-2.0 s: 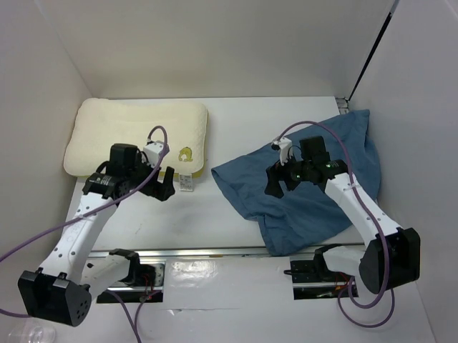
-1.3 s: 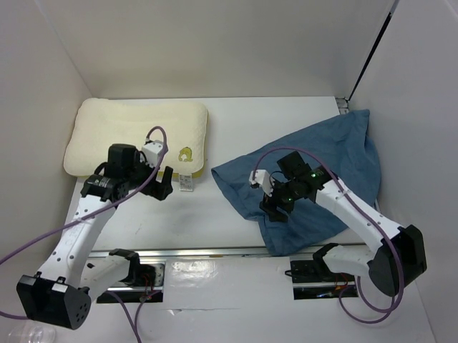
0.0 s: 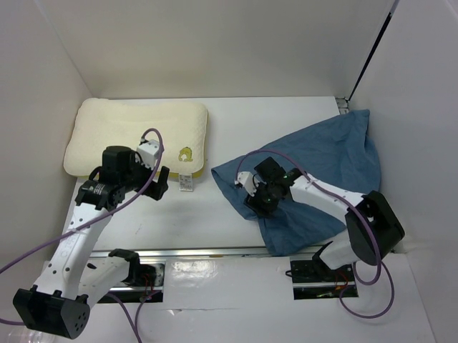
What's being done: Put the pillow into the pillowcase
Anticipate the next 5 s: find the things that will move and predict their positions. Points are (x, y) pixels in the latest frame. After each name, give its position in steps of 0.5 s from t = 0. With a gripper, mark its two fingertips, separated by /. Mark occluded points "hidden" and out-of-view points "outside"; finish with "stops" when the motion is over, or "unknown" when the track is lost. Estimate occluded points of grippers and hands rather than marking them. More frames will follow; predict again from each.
blue pillowcase: (308, 182) (308, 182) (308, 182) (307, 181) (306, 173) (311, 165) (306, 171) stops
robot's left gripper: (146, 175)/(167, 186) (145, 175)/(166, 186) (144, 175)/(165, 186) (144, 175)/(166, 186) (145, 175)/(166, 187) (145, 174)/(166, 186) (148, 176)/(168, 187) (149, 176)/(170, 188) (152, 172)/(172, 183) (154, 144)/(175, 154) (160, 127)/(180, 135)
robot's right gripper: (259, 216)/(263, 205) (252, 208)/(257, 199) (248, 214)/(249, 211) (251, 208)/(251, 208) (251, 174)/(251, 174) (271, 154)/(271, 154) (253, 173)/(253, 173) (253, 174)/(253, 174) (261, 165)/(261, 165) (265, 162)/(265, 162) (269, 160)/(269, 160)

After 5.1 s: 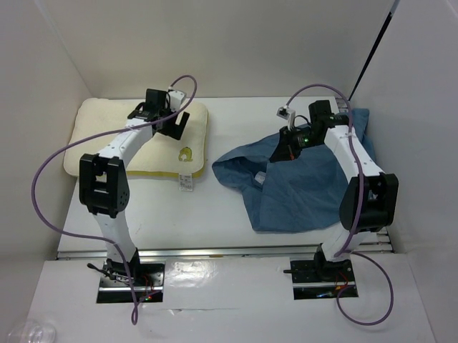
cream pillow with yellow edge: (137, 138) (137, 138) (137, 138) (137, 138) (138, 137) (142, 138) (142, 138) (145, 154) (157, 169) (170, 199) (180, 202)
robot's left gripper: (160, 125)/(180, 134) (140, 111)/(154, 127) (152, 133)/(161, 149) (154, 126)/(163, 143) (159, 126)/(167, 142) (165, 134)/(173, 149) (169, 141)/(169, 141) (161, 152)/(161, 152) (163, 165)/(164, 166) (176, 195)/(176, 195) (189, 196)/(189, 197)
robot's right gripper: (271, 160)/(271, 160) (272, 159)/(272, 159) (272, 159)/(272, 159) (271, 160)/(271, 160) (271, 159)/(271, 159) (271, 157)/(271, 157) (270, 157)/(270, 157) (270, 153)/(270, 153) (266, 151)/(266, 151) stops

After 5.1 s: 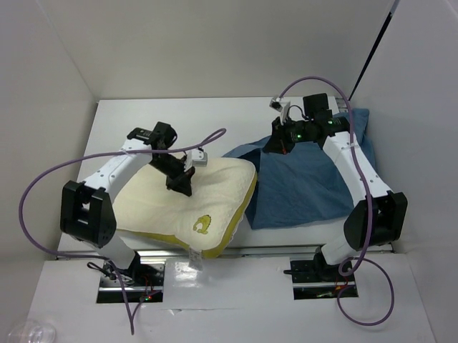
cream pillow with yellow edge: (182, 201) (187, 190) (186, 179) (186, 169) (189, 167) (192, 165) (195, 163) (195, 163) (195, 163) (195, 163) (194, 155)
blue pillowcase: (304, 171) (306, 172) (306, 171) (306, 170) (307, 168) (308, 163) (309, 159) (309, 159) (309, 159) (309, 159) (308, 155)
robot's left gripper: (191, 194)/(191, 194) (199, 183)/(199, 184) (200, 171)/(200, 171) (198, 165)/(199, 165) (211, 163)/(211, 163) (209, 152)/(221, 163) (197, 156)/(205, 176) (198, 181)/(199, 206) (212, 174)/(215, 197) (222, 181)/(223, 204) (227, 185)/(227, 185)
robot's right gripper: (263, 149)/(263, 149) (261, 155)/(261, 155) (257, 167)/(257, 167) (254, 174)/(255, 171) (255, 173)/(257, 170) (256, 173)/(259, 169) (270, 176)/(274, 172) (283, 169)/(288, 168) stops

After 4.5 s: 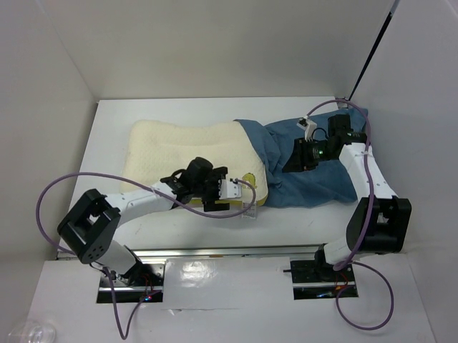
cream pillow with yellow edge: (195, 163) (194, 155) (192, 146) (191, 141) (189, 140) (187, 141) stops
blue pillowcase: (309, 159) (308, 155) (306, 151) (304, 151) (304, 151) stops
robot's left gripper: (222, 181)/(223, 204) (227, 185)/(227, 185) (218, 166)/(218, 166) (216, 156)/(216, 156) (212, 153)/(212, 154) (207, 155)/(207, 155) (203, 154)/(203, 154) stops
robot's right gripper: (283, 170)/(287, 169) (283, 170)/(287, 169) (274, 175)/(277, 173) (256, 184)/(259, 182) (250, 195)/(250, 189) (252, 184)/(251, 174) (241, 184)/(239, 174) (245, 193)/(241, 183) (251, 198)/(247, 189) (243, 189)/(240, 180) (241, 192)/(240, 190)

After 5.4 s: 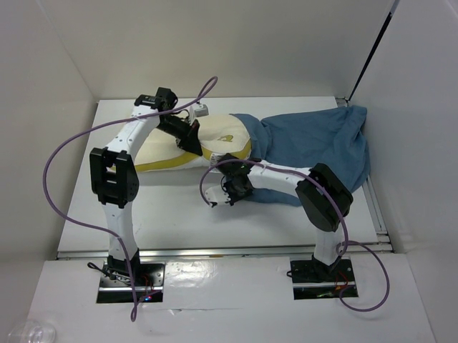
cream pillow with yellow edge: (183, 141) (184, 140) (186, 139) (186, 138) (182, 136) (182, 136) (181, 137) (179, 137) (186, 139) (193, 138) (196, 134)
blue pillowcase: (303, 154) (302, 154) (299, 153) (299, 153) (297, 151) (297, 150) (296, 149) (296, 148) (302, 147) (303, 154) (305, 158)
robot's left gripper: (202, 153)/(202, 153) (204, 155)/(204, 155) (205, 151)/(206, 151) (205, 150)/(205, 150) (203, 147)/(203, 148) (203, 147)/(203, 148) (203, 148)/(203, 148) (203, 147)/(203, 147) (211, 151)/(211, 151) (215, 155)/(215, 155) (211, 158)/(211, 158)
robot's right gripper: (243, 194)/(243, 194) (241, 179)/(242, 172) (252, 178)/(260, 170) (254, 171)/(263, 169) (246, 164)/(255, 163) (253, 161)/(263, 159) (250, 162)/(259, 160) (252, 160)/(252, 160) (257, 147)/(257, 147) (265, 166)/(265, 166) (269, 171)/(269, 171)

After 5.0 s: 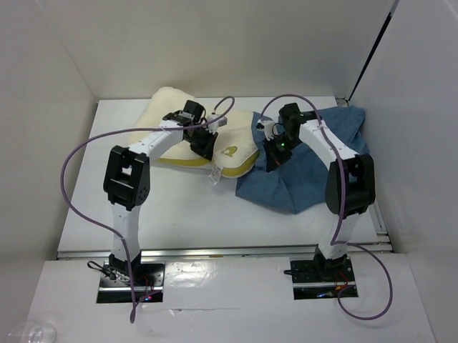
cream pillow with yellow edge: (196, 134) (199, 130) (196, 130) (195, 130) (189, 130) (183, 130) (183, 131) (182, 131) (179, 130) (181, 130) (190, 129)
blue pillowcase: (305, 158) (304, 158) (304, 155) (304, 155) (302, 153) (299, 150) (299, 150) (299, 149) (297, 148) (300, 145) (301, 151)
robot's left gripper: (211, 158)/(211, 158) (214, 152)/(215, 152) (214, 152)/(215, 152) (214, 152)/(214, 152) (206, 153)/(206, 153) (205, 152)/(205, 152) (206, 152)/(206, 152) (205, 151)/(205, 151) (203, 151)/(203, 151) (203, 153)/(204, 153) (209, 156)/(210, 156)
robot's right gripper: (269, 171)/(269, 171) (267, 175)/(269, 174) (260, 165)/(265, 157) (254, 177)/(255, 168) (243, 170)/(243, 159) (249, 182)/(247, 171) (245, 177)/(245, 165) (242, 177)/(242, 165) (240, 171)/(240, 171) (239, 156)/(239, 156) (240, 173)/(240, 173)

